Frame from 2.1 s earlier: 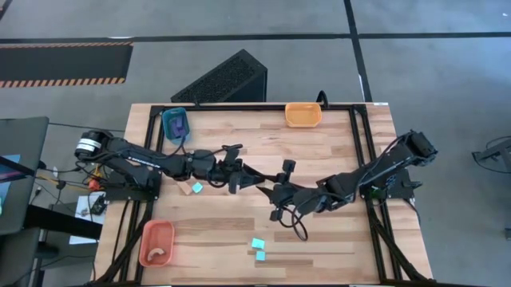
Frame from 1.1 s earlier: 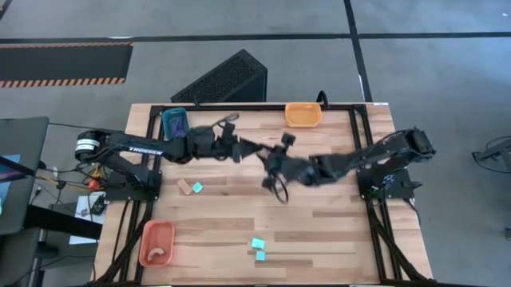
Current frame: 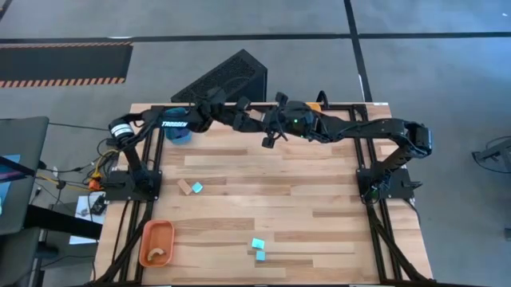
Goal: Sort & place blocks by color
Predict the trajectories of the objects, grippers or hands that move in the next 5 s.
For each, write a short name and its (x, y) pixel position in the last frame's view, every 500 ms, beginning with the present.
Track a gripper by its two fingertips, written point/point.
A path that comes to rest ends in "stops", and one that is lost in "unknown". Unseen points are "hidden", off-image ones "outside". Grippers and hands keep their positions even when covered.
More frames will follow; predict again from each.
wooden triangular block: (259, 116) (256, 131) hidden hidden hidden hidden hidden hidden hidden (161, 239) (161, 239)
robot's left gripper: (267, 128)/(265, 128) (264, 121)/(261, 122) (268, 125)/(267, 126) (269, 127)/(269, 127) (267, 125)/(267, 125) (227, 158)/(230, 161) (172, 215)/(177, 220) (158, 230)/(164, 234) (161, 225)/(170, 232) (181, 185)/(186, 196) (187, 179)/(182, 190)
robot's right gripper: (253, 121)/(255, 114) (253, 134)/(255, 127) (252, 129)/(254, 121) (251, 131)/(253, 124) (268, 121)/(276, 109) (282, 147)/(291, 139) (257, 176)/(263, 168) (258, 179)/(264, 172) (269, 175)/(276, 167) (269, 174)/(276, 167) (269, 170)/(276, 163)

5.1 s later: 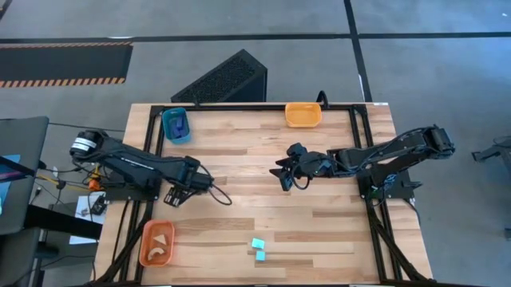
wooden rectangular block: hidden hidden hidden hidden (205, 196) (206, 195) (206, 195) hidden (199, 208) hidden hidden
robot's left gripper: (187, 179)/(182, 189) (187, 177)/(181, 187) (183, 175)/(177, 185) (195, 184)/(192, 189) (198, 184)/(200, 196) (200, 185)/(212, 193) (201, 189)/(210, 193) (201, 194)/(207, 198) (205, 196)/(208, 197) (195, 201)/(210, 204) (195, 206)/(204, 208)

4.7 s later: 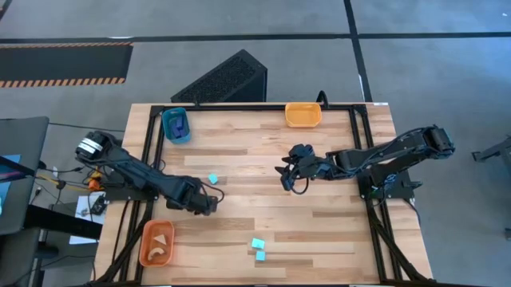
turquoise cube: (212, 178) (212, 178) (212, 178) (212, 178) (212, 178) (212, 178) (212, 178) (215, 177) (223, 175) (242, 165) (273, 139)
robot's left gripper: (193, 205)/(208, 206) (196, 208)/(201, 209) (169, 231)/(174, 234) (154, 232)/(163, 236) (184, 208)/(193, 214) (201, 177)/(206, 184) (209, 171)/(212, 180) (211, 174)/(214, 182) (224, 175)/(224, 181) (244, 163)/(244, 169) (283, 134)/(283, 140)
robot's right gripper: (275, 168)/(282, 159) (275, 165)/(283, 156) (279, 165)/(283, 160) (280, 163)/(282, 160) (271, 171)/(275, 166) (256, 181)/(262, 176) (256, 169)/(263, 165) (257, 167)/(263, 164) (259, 156)/(264, 156) (270, 141)/(276, 141) (298, 119)/(304, 119)

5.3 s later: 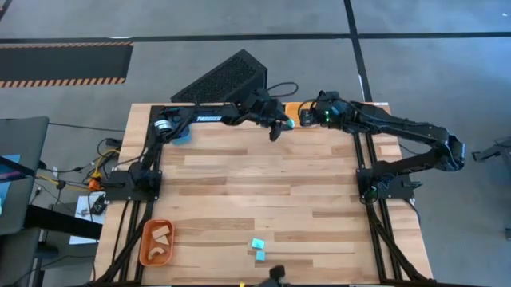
turquoise cube: (290, 124) (288, 116) (287, 100) (296, 104) (311, 114) stops
robot's left gripper: (291, 123)/(292, 128) (291, 113)/(292, 116) (287, 99)/(291, 100) (292, 107)/(296, 108) (303, 111)/(307, 113) (291, 92)/(290, 93) (266, 98)/(266, 99) (245, 135)/(244, 135) (252, 151)/(252, 155) (260, 174)/(261, 177) (242, 205)/(243, 208)
robot's right gripper: (307, 113)/(313, 113) (306, 95)/(311, 95) (305, 87)/(310, 87) (294, 92)/(298, 92) (296, 89)/(300, 89) (292, 81)/(296, 81) (276, 102)/(280, 100) (268, 138)/(272, 136) (272, 180)/(277, 178) (274, 227)/(277, 222) (256, 246)/(256, 231)

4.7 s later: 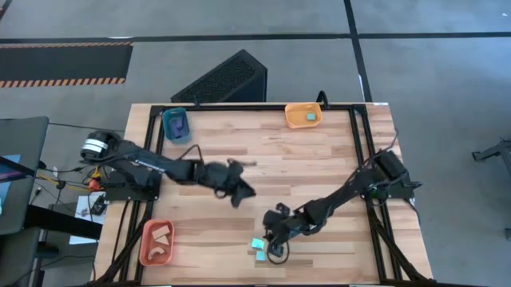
turquoise rectangular block: (258, 243) (255, 243) (255, 241) (258, 234) (262, 216) (266, 204) (268, 200) (273, 195) (277, 194) (279, 188) (280, 185)
robot's left gripper: (255, 191)/(256, 194) (236, 206)/(238, 209) (235, 198)/(239, 206) (234, 208)/(238, 216) (244, 202)/(247, 215) (256, 190)/(257, 207) (259, 186)/(260, 203) (269, 185)/(270, 201) (275, 181)/(276, 196) (277, 181)/(277, 190) (278, 175)/(280, 188)
robot's right gripper: (263, 238)/(265, 229) (255, 249)/(255, 234) (257, 242)/(258, 230) (258, 239)/(258, 233) (264, 220)/(265, 213) (268, 210)/(269, 202) (268, 206)/(269, 198) (275, 199)/(276, 191) (279, 201)/(280, 193) (281, 196)/(282, 189) (282, 193)/(283, 185)

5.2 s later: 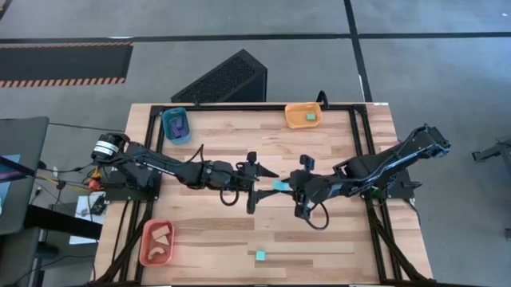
turquoise rectangular block: (280, 185) (279, 181) (278, 172) (283, 147) (289, 118) (296, 101) (296, 114) hidden (294, 116) stops
robot's left gripper: (278, 176)/(279, 190) (280, 177)/(279, 185) (280, 172)/(280, 178) (272, 137)/(274, 141) (284, 104)/(287, 107) (298, 103)/(300, 105) (298, 108)/(302, 111) (297, 97)/(301, 102) (311, 145)/(312, 150) (280, 182)/(281, 186) (248, 214)/(248, 224)
robot's right gripper: (282, 191)/(283, 183) (280, 186)/(281, 178) (285, 182)/(287, 172) (303, 149)/(310, 139) (311, 126)/(319, 120) (315, 118)/(324, 114) (318, 114)/(328, 110) (319, 129)/(327, 124) (303, 177)/(308, 173) (281, 224)/(284, 216) (259, 257)/(259, 241)

